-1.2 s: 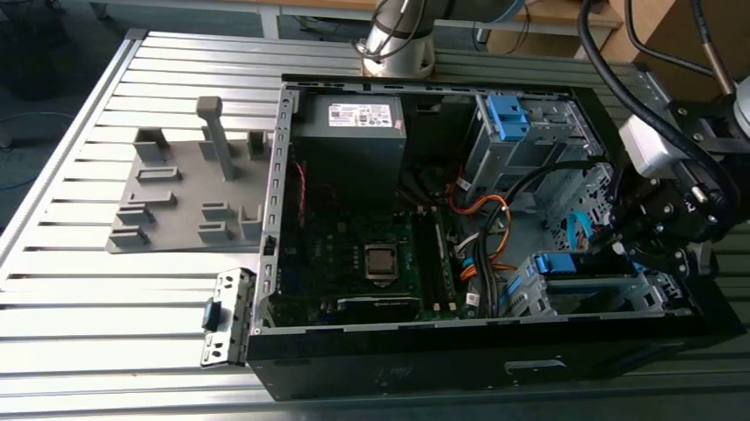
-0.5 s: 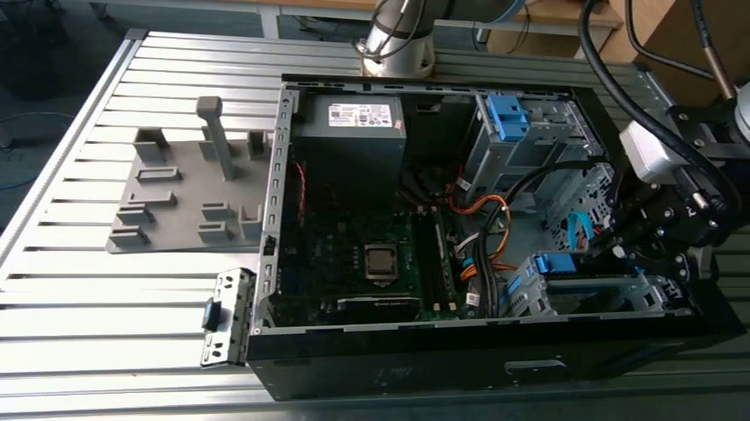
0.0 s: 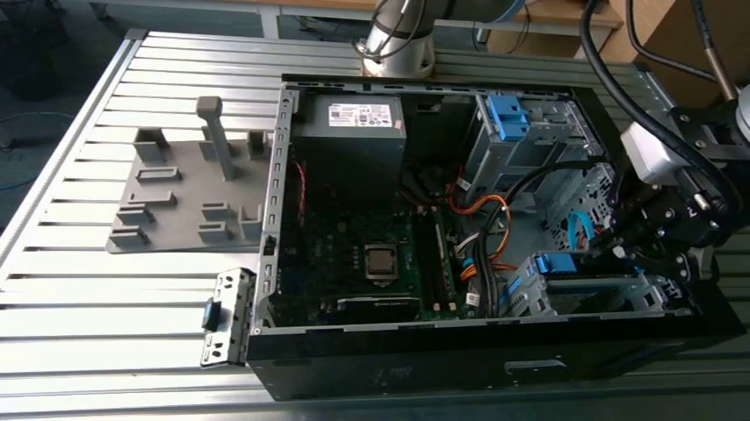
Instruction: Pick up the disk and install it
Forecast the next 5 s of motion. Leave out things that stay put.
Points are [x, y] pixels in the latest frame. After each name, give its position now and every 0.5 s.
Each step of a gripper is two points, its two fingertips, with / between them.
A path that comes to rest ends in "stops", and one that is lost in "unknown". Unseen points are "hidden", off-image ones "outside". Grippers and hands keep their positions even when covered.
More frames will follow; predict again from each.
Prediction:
black robot gripper: [587, 250]/[592, 257] [589, 250]/[594, 257] [591, 250]/[596, 257] [592, 250]/[596, 257] [590, 252]/[595, 259] [589, 253]/[593, 260] [588, 254]/[593, 261] [589, 253]/[594, 260] [594, 248]/[598, 257] [598, 243]/[603, 253] [602, 241]/[607, 251]

